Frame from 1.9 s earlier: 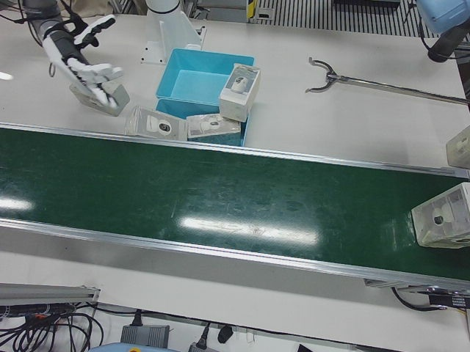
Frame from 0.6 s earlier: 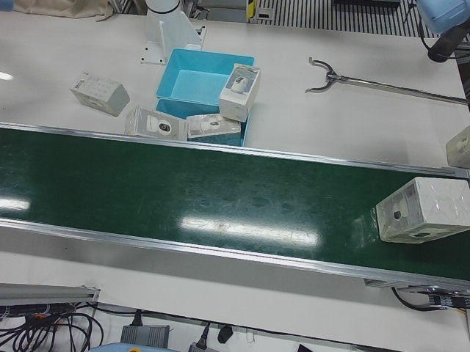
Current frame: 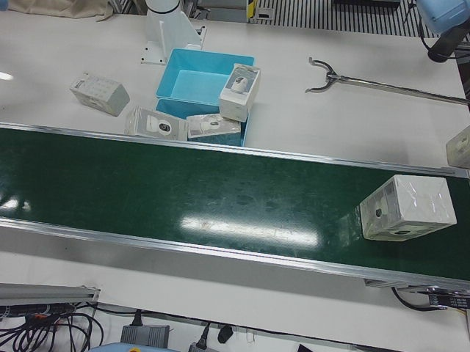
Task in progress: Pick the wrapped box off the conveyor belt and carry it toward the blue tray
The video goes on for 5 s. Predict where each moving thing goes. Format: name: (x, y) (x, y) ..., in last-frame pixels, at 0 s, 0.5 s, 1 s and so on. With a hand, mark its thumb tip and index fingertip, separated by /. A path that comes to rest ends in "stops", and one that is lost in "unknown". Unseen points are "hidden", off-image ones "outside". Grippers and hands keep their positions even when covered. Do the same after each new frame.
plastic-wrapped white box: (408, 208) (393, 206) (377, 204) (361, 202) (345, 200) (329, 198) (314, 197) (298, 195) (283, 193) (267, 191) (250, 189)

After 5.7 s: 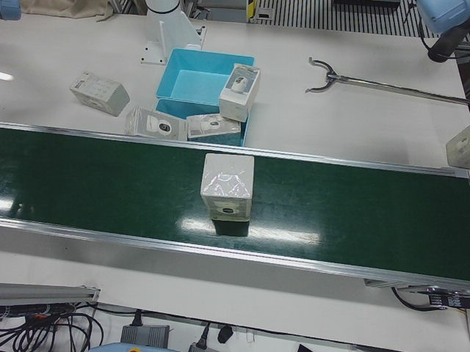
plastic-wrapped white box: (228, 187) (213, 185) (198, 184) (184, 182) (170, 181) (155, 179) (141, 177) (126, 176) (112, 174) (98, 172) (85, 170)

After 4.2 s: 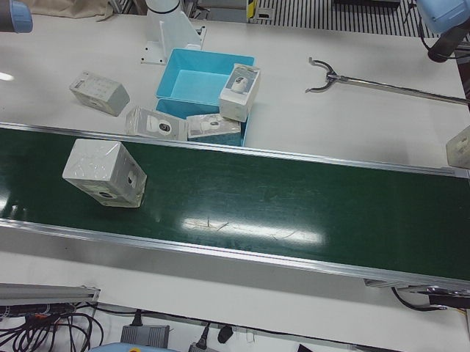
plastic-wrapped white box: (105, 173) (91, 171) (78, 170) (64, 168) (51, 167) (38, 165) (29, 162) (21, 159) (14, 156) (21, 135) (33, 107)
white five-fingered robot hand: outside outside outside outside outside (7, 124)/(0, 178) (8, 124)/(1, 178) (9, 124)/(2, 177) (10, 123)/(3, 177) (16, 100)/(19, 158) (23, 68)/(41, 131)

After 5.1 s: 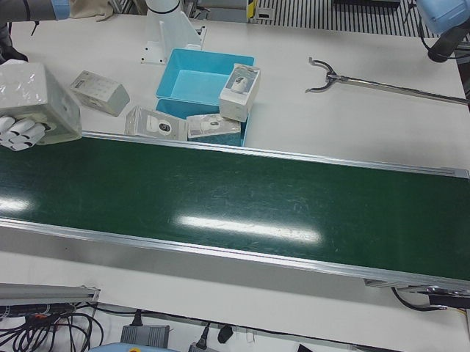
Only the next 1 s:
plastic-wrapped white box: (34, 103) (86, 75) (137, 46)
white five-fingered robot hand: (24, 64)/(43, 128) (70, 42)/(93, 99) (116, 20)/(142, 70)

